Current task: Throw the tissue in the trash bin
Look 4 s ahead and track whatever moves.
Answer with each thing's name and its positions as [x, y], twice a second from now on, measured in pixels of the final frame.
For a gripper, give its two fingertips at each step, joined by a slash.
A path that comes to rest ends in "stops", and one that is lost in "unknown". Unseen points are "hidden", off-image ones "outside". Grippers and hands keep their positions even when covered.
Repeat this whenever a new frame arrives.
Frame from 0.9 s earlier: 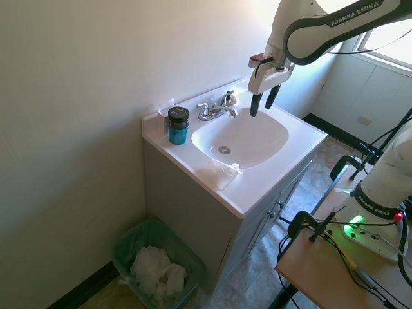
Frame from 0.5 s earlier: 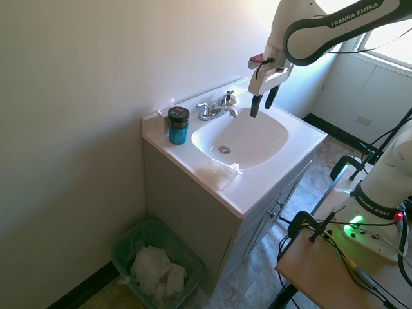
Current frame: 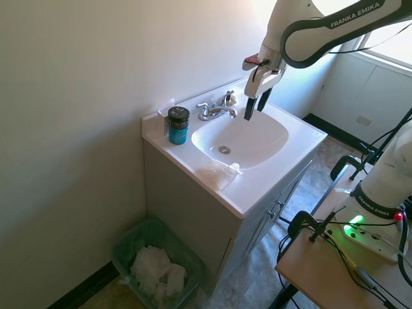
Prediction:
crumpled white tissue: [223, 174] [223, 174] [223, 174] [224, 174] [224, 168] [219, 163] [213, 158] [177, 177] [164, 208]
robot gripper: [247, 120]/[259, 111] [234, 150]/[247, 137] [226, 174]/[238, 160] [222, 183]/[234, 168] [227, 176]/[235, 165] [223, 168]/[229, 159] [218, 160]/[223, 153] [182, 178]/[187, 172] [167, 209]/[171, 203]

